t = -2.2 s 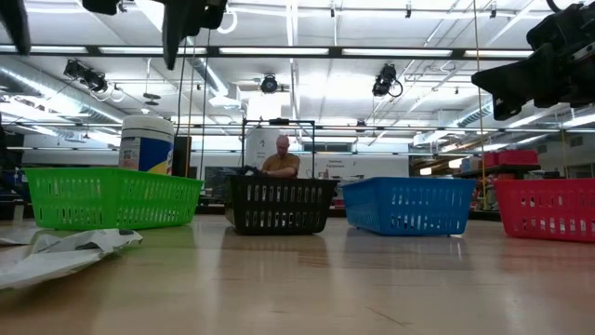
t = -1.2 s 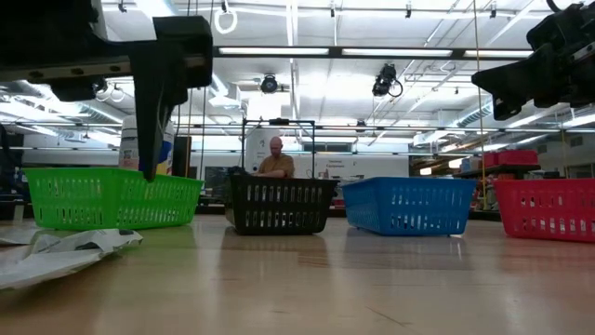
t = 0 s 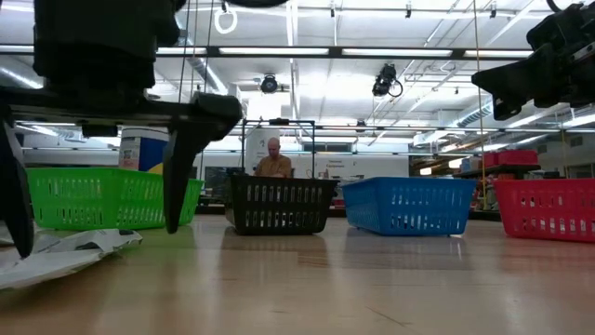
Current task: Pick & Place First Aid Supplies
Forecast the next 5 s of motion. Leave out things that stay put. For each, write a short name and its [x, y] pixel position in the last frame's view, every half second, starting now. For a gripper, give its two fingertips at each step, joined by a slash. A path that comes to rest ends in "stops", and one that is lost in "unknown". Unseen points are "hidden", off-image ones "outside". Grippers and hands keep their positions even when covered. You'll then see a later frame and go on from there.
small white printed packet: [88, 243] [88, 243] [108, 204] [133, 156] [157, 107] [215, 118] [272, 128] [275, 160] [277, 180] hidden hidden
robot's left gripper: [166, 234]/[21, 253] [138, 250]/outside [103, 255]/[11, 262] [105, 237]/[25, 242] [188, 132]/[131, 126] [257, 129]/[235, 125] [258, 141]/[254, 134] [265, 165]/[265, 162] [260, 188]/[260, 186] [253, 188]/[250, 184] [205, 131]/[173, 111]

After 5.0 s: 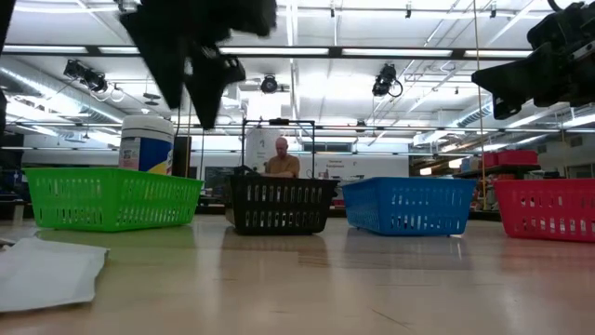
large white gauze packet: [45, 274] [45, 274] [45, 274] [45, 274] [45, 274] [45, 274] [45, 274] [44, 272] [43, 270] [43, 237] [91, 127]
robot's left gripper: [205, 131]/[173, 111] [140, 77]/[4, 34] [111, 124]/outside [141, 109]/outside [134, 228]/outside [140, 248]/outside [148, 256]/outside [123, 268]/outside [83, 275]/outside [77, 276]/outside [120, 156]/[44, 151]

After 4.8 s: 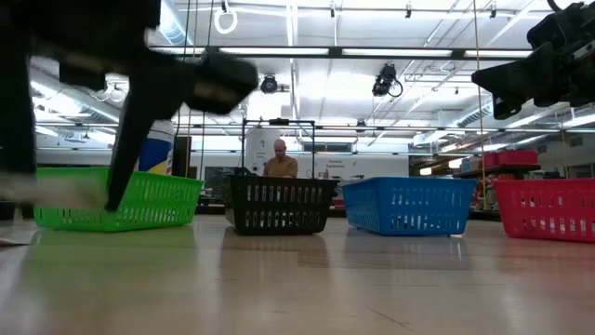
large white gauze packet: [45, 191] [160, 32] [267, 69] [271, 83] [266, 82] [242, 95] [170, 130] [116, 157] [130, 158] hidden hidden
robot's left gripper: [98, 218]/[15, 218] [171, 83]/[119, 76] [237, 90]/[225, 80] [245, 103]/[242, 92] [237, 97]/[243, 83] [211, 108]/[218, 98] [139, 131]/[143, 123] [81, 160]/[92, 158] [104, 162]/[120, 158] [110, 152]/[124, 140] [128, 81]/[94, 40]

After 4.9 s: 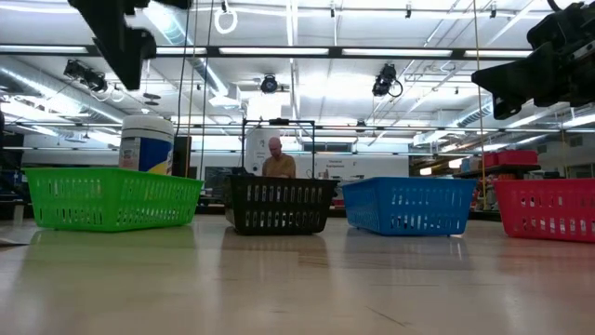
robot's left gripper: [133, 92]/[116, 56] [87, 44]/outside outside outside outside outside outside outside outside outside outside

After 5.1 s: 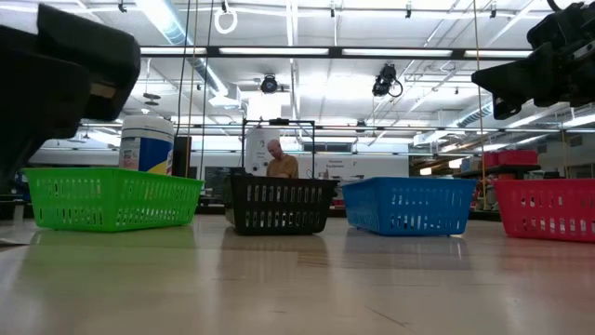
white dressing packet: hidden hidden hidden hidden hidden [183, 43] [216, 80] [248, 117] [275, 150] [276, 160] hidden
robot's left gripper: outside outside outside outside outside [221, 75]/[174, 39] [275, 134]/[266, 123] [266, 153]/[263, 149] [267, 155]/[264, 151] [268, 173]/[267, 171] [265, 194]/[263, 193]

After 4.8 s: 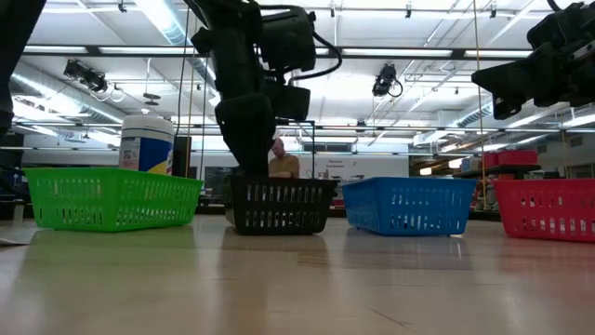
robot's left gripper: [264, 194]/[263, 193] [264, 194]/[263, 193] [252, 163]/[240, 156] [236, 110]/[197, 96] [170, 74]/[74, 60] outside outside outside outside outside outside

